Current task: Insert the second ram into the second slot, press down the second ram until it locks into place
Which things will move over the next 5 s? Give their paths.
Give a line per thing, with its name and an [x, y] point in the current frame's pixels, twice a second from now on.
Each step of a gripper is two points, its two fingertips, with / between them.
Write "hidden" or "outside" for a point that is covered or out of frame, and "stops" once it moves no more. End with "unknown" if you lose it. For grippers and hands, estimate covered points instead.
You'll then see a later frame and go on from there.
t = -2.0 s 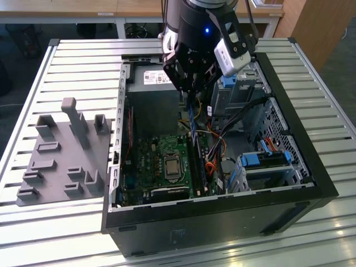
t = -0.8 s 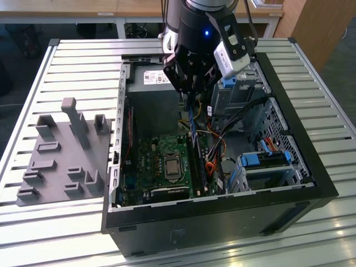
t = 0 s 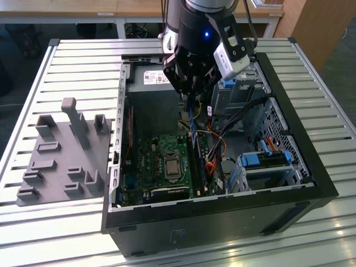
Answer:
blue RAM stick: [191, 122] [191, 122] [191, 123] [191, 123] [191, 124] [191, 126] [191, 127] [191, 128] [191, 130] stops
black robot gripper: [188, 113]/[193, 112] [188, 113]/[193, 113] [188, 114]/[193, 113] [188, 115]/[193, 114] [187, 115]/[192, 115] [187, 117]/[192, 116] [187, 118]/[192, 118] [187, 120]/[192, 119] [187, 121]/[192, 121] stops

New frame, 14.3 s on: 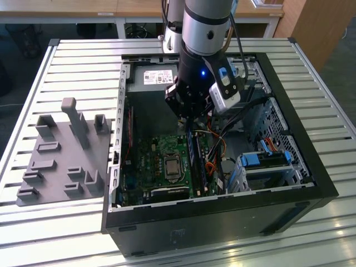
blue RAM stick: [190, 140] [190, 141] [190, 143] [190, 144] [190, 145] [190, 147] [190, 149] [191, 151] [191, 153] stops
black robot gripper: [187, 132]/[192, 132] [187, 134]/[192, 133] [187, 135]/[192, 134] [187, 136]/[192, 136] [187, 138]/[192, 137] [187, 140]/[192, 139] [187, 142]/[192, 141] [188, 144]/[192, 144] [188, 146]/[192, 146] stops

